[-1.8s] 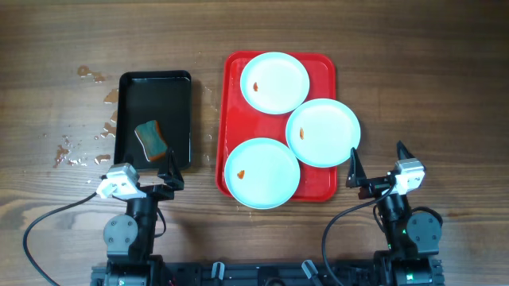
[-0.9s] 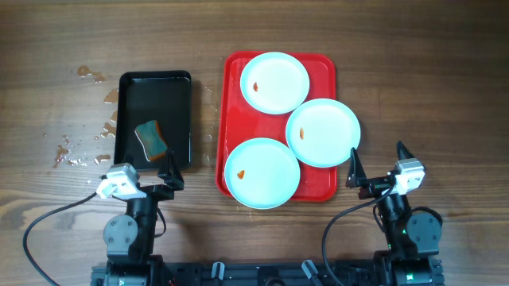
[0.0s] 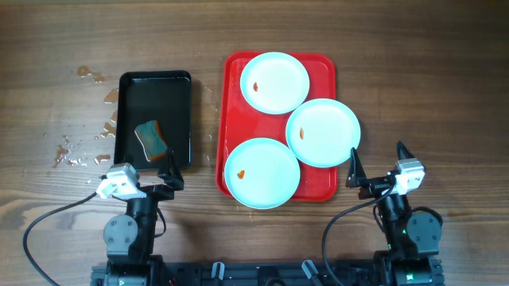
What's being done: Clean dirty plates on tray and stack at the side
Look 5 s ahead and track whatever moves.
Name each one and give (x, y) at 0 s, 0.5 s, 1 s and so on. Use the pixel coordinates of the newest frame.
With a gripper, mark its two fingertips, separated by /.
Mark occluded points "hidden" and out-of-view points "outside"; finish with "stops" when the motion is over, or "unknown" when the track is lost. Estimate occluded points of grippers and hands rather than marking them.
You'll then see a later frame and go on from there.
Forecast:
green and orange sponge: (151, 140) (151, 140) (152, 140) (153, 141) (154, 141) (155, 143) (159, 147) (171, 136) (177, 134) (177, 142) (178, 125)
robot's left gripper: (131, 155)/(168, 150) (132, 155)/(169, 150) (150, 155)/(185, 156) (124, 127)/(167, 115) (126, 138)/(138, 129) (154, 134)/(154, 134) (150, 137)/(165, 129) (169, 135)/(169, 135) (159, 135)/(177, 130) (180, 133)/(180, 133) (175, 116)/(175, 116)
robot's right gripper: (353, 149)/(396, 143) (354, 148)/(396, 142) (345, 152)/(378, 145) (337, 119)/(374, 122) (325, 121)/(349, 125) (313, 117)/(335, 113) (313, 114)/(336, 110) (313, 113)/(336, 108) (313, 113)/(336, 108) (313, 112)/(336, 108) (312, 70)/(335, 66)

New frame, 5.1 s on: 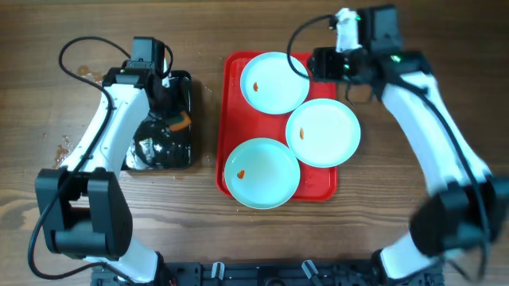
green and orange sponge: (179, 121) (247, 60) (253, 64) (258, 72) (270, 92) (258, 96) (246, 88) (204, 107) (156, 133) (149, 142) (147, 139)
robot's left gripper: (176, 110)/(176, 109) (244, 59)/(244, 59) (254, 62)/(254, 62) (257, 67)/(257, 67) (274, 93)/(274, 93) (254, 92)/(254, 92) (236, 82)/(236, 82) (205, 88)/(205, 88) (147, 124)/(147, 124) (140, 131)/(143, 129) (125, 139)/(158, 121)
robot's right gripper: (308, 64)/(331, 62) (303, 73)/(318, 72) (305, 82)/(311, 83) (303, 89)/(304, 89) (303, 88)/(304, 88) (303, 89)/(303, 89) (301, 90)/(302, 90) (303, 89)/(304, 89) (312, 86)/(312, 86) (310, 63)/(311, 63) (293, 66)/(293, 66)

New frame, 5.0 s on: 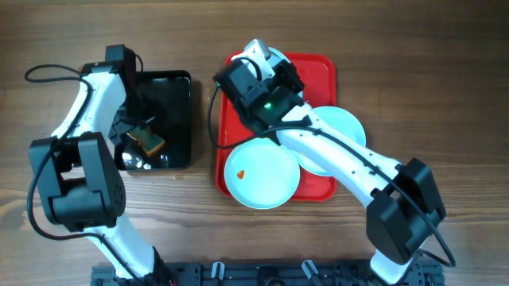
light blue plate: (276, 81) (280, 77) (270, 75) (271, 81) (291, 91) (337, 106) (384, 121) (393, 124) stops
light blue plate: (328, 141) (328, 141) (328, 141) (328, 141) (328, 141) (328, 141) (328, 141) (328, 141) (323, 129) (298, 100) (272, 103)
robot's right gripper: (293, 66)/(293, 66) (298, 62)/(298, 61) (286, 59)/(286, 59) (287, 57)/(288, 57) (310, 53)/(311, 52) (437, 73)/(437, 73) (429, 128)/(437, 136) (361, 134)/(372, 137) (360, 136)/(360, 136) (327, 96)/(327, 96) (297, 96)/(312, 95)

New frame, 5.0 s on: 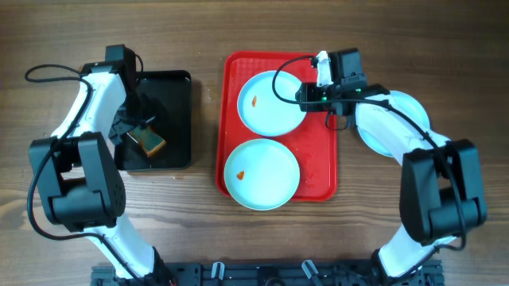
green and orange sponge: (147, 139) (147, 139) (149, 141) (169, 141) (171, 151) (169, 154) (169, 150) (170, 145) stops
robot's left gripper: (125, 139)/(158, 121) (138, 141)/(169, 120) (147, 138)/(147, 138) (167, 125)/(180, 120) (175, 142)/(176, 141) (154, 136)/(174, 131) (171, 141)/(171, 141) (172, 136)/(172, 136) (162, 132)/(168, 131) (163, 144)/(164, 144) (165, 155)/(172, 154)
robot's right gripper: (297, 96)/(312, 95) (310, 99)/(327, 98) stops

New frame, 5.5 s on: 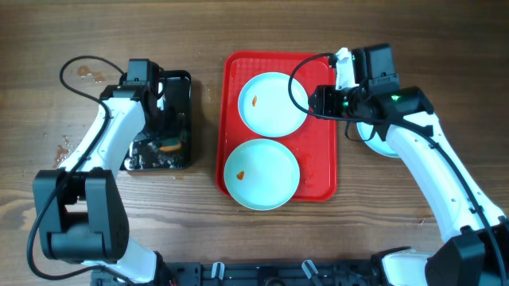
green and orange sponge: (169, 143) (169, 142) (172, 125) (233, 77) (263, 104) (237, 107) (182, 109) (154, 130) (154, 137) stops
light blue plate: (273, 104) (273, 104) (273, 104) (272, 107) (272, 107) (270, 110) (272, 113) (281, 109) (294, 90) (297, 86) (297, 85)
light blue plate: (262, 175) (262, 175) (262, 175) (262, 175) (262, 175) (261, 178) (260, 181) stops
robot's left gripper: (157, 135)/(175, 132) (170, 133)/(170, 133) (167, 124)/(167, 124) (230, 75)/(230, 75) (263, 103)/(263, 103) (234, 98)/(234, 98) (179, 100)/(179, 100) (145, 130)/(147, 129) (130, 135)/(166, 121) stops
robot's right gripper: (310, 101)/(327, 101) (310, 96)/(327, 95) (305, 101)/(312, 101) (304, 107)/(304, 107) (305, 108)/(305, 108) (300, 111)/(300, 111) (305, 114)/(306, 114) (317, 105)/(317, 105) (322, 78)/(322, 78) stops

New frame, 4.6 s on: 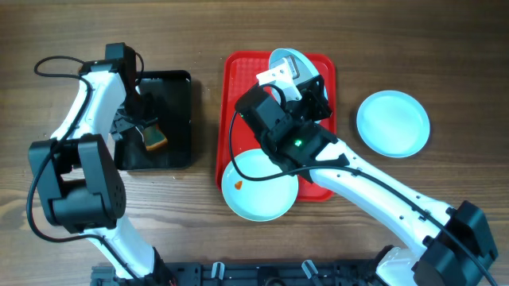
light blue plate: (297, 87) (297, 85) (335, 69) (398, 99) (387, 118) (391, 121) (394, 123) stops
light blue plate: (260, 185) (260, 185) (260, 185) (260, 185) (260, 185) (262, 191) (264, 196) (268, 141) stops
robot's left gripper: (130, 135)/(166, 121) (130, 135)/(166, 121) (130, 135)/(166, 121) (131, 135)/(166, 121) (131, 135)/(166, 121) (131, 135)/(166, 121) (131, 135)/(166, 121) (131, 135)/(166, 121) (131, 135)/(166, 121) (146, 135)/(164, 125) (157, 136)/(157, 136)
robot's right gripper: (320, 78)/(320, 78) (320, 77)/(320, 77) (368, 74)/(369, 74) (432, 117)/(432, 117) (403, 112)/(415, 119) (295, 168)/(311, 165) (300, 184)/(300, 184) (304, 133)/(304, 133) (305, 134)/(314, 132) (297, 128)/(308, 125) (297, 128)/(308, 125)

